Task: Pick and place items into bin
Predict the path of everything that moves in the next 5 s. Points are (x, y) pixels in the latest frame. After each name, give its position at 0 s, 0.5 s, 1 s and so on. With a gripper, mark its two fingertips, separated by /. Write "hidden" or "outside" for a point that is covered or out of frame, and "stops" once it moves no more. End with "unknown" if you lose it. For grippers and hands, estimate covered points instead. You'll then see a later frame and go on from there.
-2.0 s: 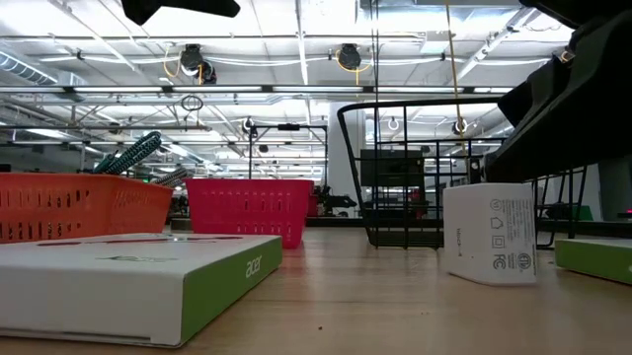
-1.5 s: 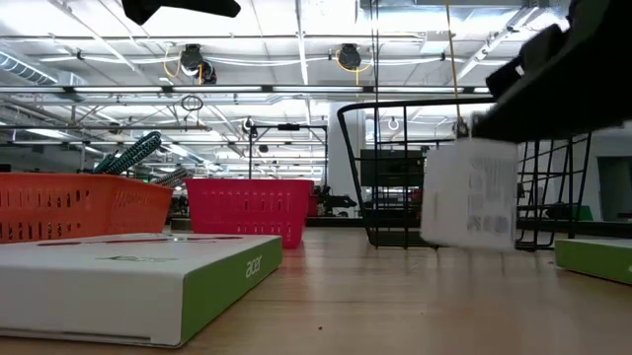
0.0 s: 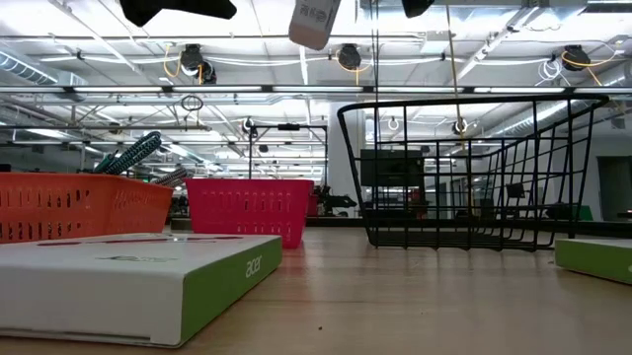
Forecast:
large white power adapter: (316, 16) (302, 3) hidden hidden hidden hidden hidden hidden (274, 24) (266, 58) (257, 102)
robot's left gripper: (237, 13)/outside (266, 20)/outside outside outside outside outside outside outside (267, 35)/(277, 11) (246, 90)/(263, 75) (238, 120)/(256, 108)

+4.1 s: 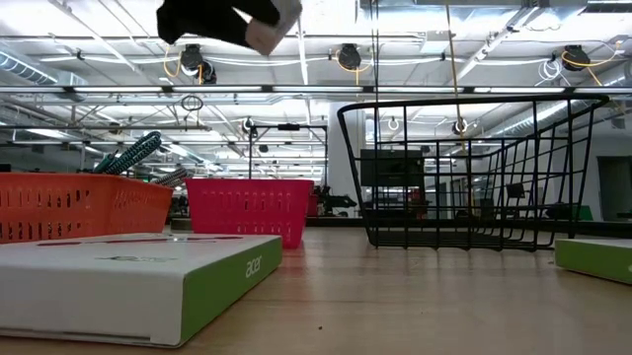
large white power adapter: (274, 24) (265, 67) (256, 111) (251, 167) (257, 204) hidden hidden hidden hidden hidden hidden
robot's left gripper: (264, 44)/(276, 21) (239, 105)/(257, 91) (240, 121)/(259, 109) (257, 155)/(277, 146) (259, 193)/(283, 188) (264, 170)/(297, 154) (310, 50)/outside outside outside outside outside

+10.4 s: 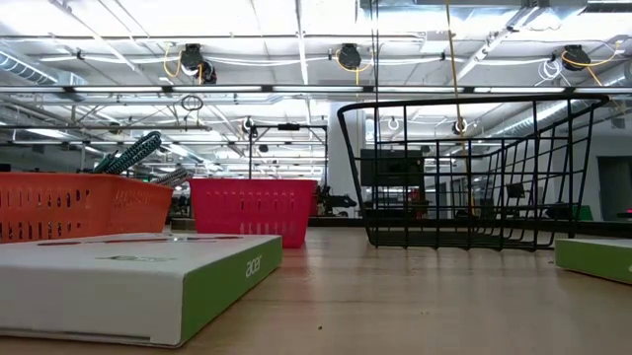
small white USB charger: hidden hidden hidden hidden hidden (263, 80) (253, 116) hidden hidden hidden hidden
robot's left gripper: outside outside outside outside outside (261, 87)/(275, 75) (254, 142)/(271, 132) (261, 144)/(277, 134) (294, 99)/(309, 78) (308, 48)/(314, 15) outside

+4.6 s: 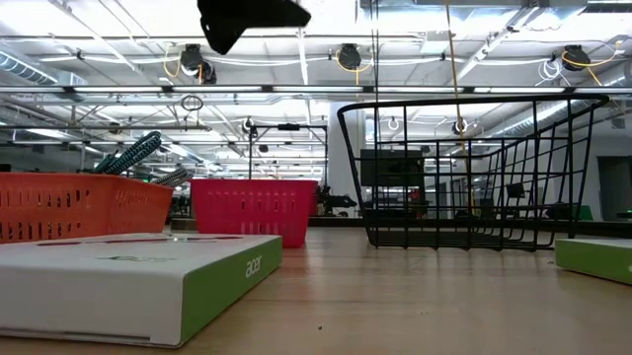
white and green Acer box: (123, 282) (123, 282) (123, 282) (123, 282) (123, 282) (123, 282) (123, 282) (123, 282) (111, 281) (79, 277) (66, 276)
robot's left gripper: (310, 21)/outside outside outside outside (351, 127)/(365, 62) (366, 146)/(390, 84) (405, 176)/(433, 108) (452, 163)/(498, 78) (490, 90)/outside (497, 192)/(552, 114) (612, 237)/outside

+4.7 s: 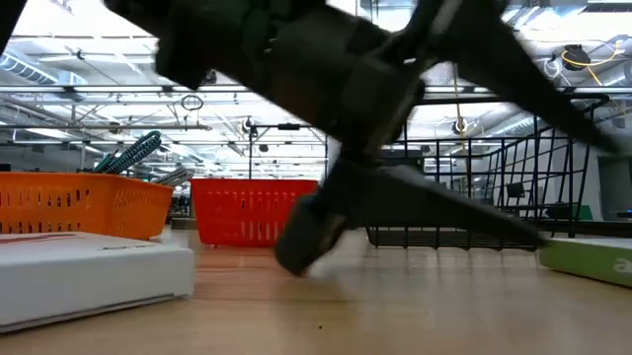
white and green Acer box: (604, 261) (602, 264) (599, 267) (598, 272) (598, 280) (607, 282) (607, 282) (609, 283) (611, 286) (608, 255) (600, 176)
robot's left gripper: (541, 235)/(607, 153) (586, 250)/outside (571, 246)/outside outside outside outside (566, 315)/outside (573, 297)/(629, 267) (601, 345)/outside (604, 337)/outside (542, 177)/(585, 139)

